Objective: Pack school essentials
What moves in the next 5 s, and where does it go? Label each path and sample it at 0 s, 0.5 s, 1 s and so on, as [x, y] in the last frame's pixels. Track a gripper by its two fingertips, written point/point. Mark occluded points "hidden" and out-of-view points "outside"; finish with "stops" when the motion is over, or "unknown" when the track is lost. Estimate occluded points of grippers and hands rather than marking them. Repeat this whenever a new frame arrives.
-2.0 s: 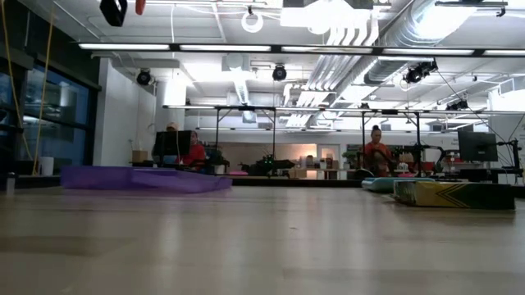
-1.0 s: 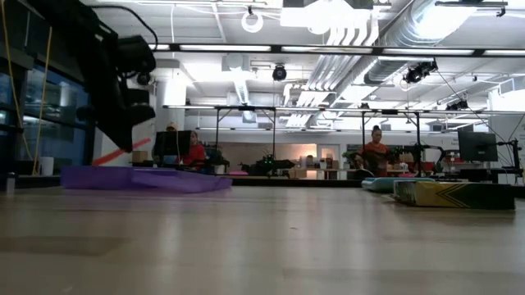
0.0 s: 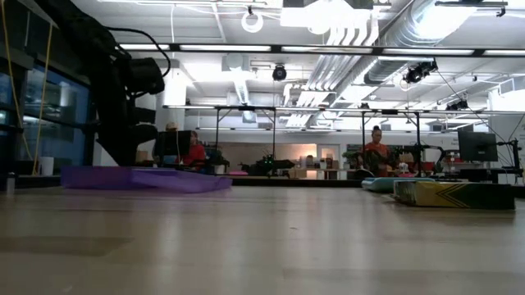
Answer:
robot's left gripper: [125, 165]/[130, 167] [167, 112]/[176, 105] outside outside outside outside outside stops
robot's right gripper: outside outside outside outside outside [328, 85]/[344, 102] [388, 154]/[412, 155] [381, 171]/[409, 171] [385, 184]/[414, 182] [401, 183]/[419, 181] [405, 183]/[414, 182]

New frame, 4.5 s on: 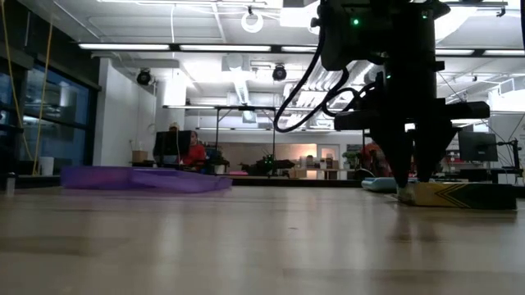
yellow and green crayon box: [457, 195] [461, 195] [465, 195] [469, 195] [468, 195] [466, 194] [387, 115] [308, 36] [277, 9] [276, 11] [268, 9]
robot's left gripper: outside outside outside outside outside outside outside outside outside outside [262, 7]/outside
robot's right gripper: [401, 183]/[419, 181] [405, 183]/[414, 182] [406, 184]/[425, 181] [418, 184]/[437, 181] [426, 191]/[443, 187] [433, 184]/[434, 184] [380, 105]/[380, 105] [317, 12]/[317, 12] outside outside outside

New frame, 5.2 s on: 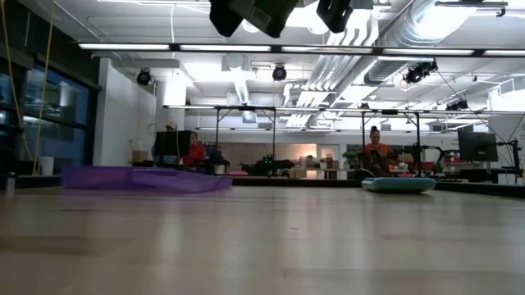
yellow and green crayon box: [264, 7] [262, 5] [260, 3] hidden hidden hidden hidden [162, 66] [142, 111] [135, 152] [133, 165]
robot's left gripper: [266, 13]/outside outside outside outside outside outside outside outside [132, 114]/[135, 116] [135, 150]/[137, 152] [133, 160]/[135, 163]

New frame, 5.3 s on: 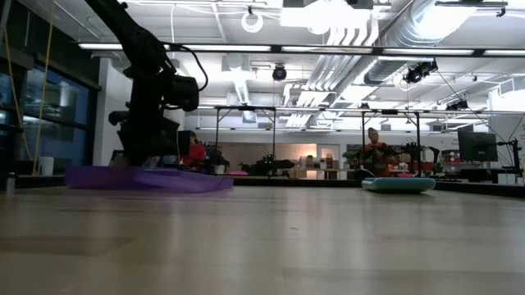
robot's left gripper: [131, 160]/[136, 165] [155, 138]/[166, 144] [195, 85]/[204, 77] outside outside outside outside outside outside outside outside

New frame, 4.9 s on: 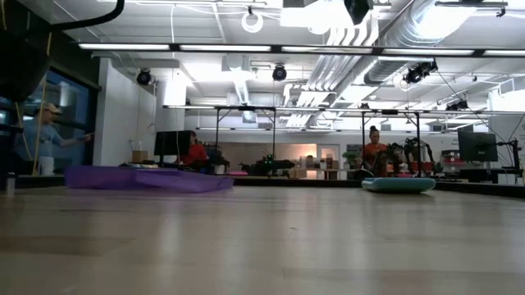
robot's left gripper: outside outside outside outside outside [71, 92]/[73, 81] outside outside outside outside [130, 62]/[130, 53]
robot's right gripper: outside outside outside outside outside outside outside outside outside outside [321, 1]/[321, 1]

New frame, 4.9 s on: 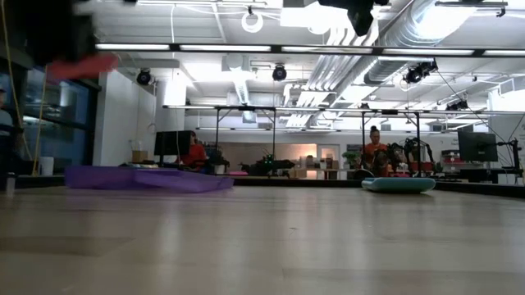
robot's left gripper: [84, 97]/[82, 89] outside outside outside [155, 82]/[158, 82] [115, 144]/[121, 144] [119, 165]/[124, 166] [121, 171]/[127, 172] [130, 157]/[141, 159] [163, 132]/[164, 131] [164, 175]/[164, 175]
robot's right gripper: [321, 1]/[321, 1] outside outside outside outside outside outside outside outside outside outside

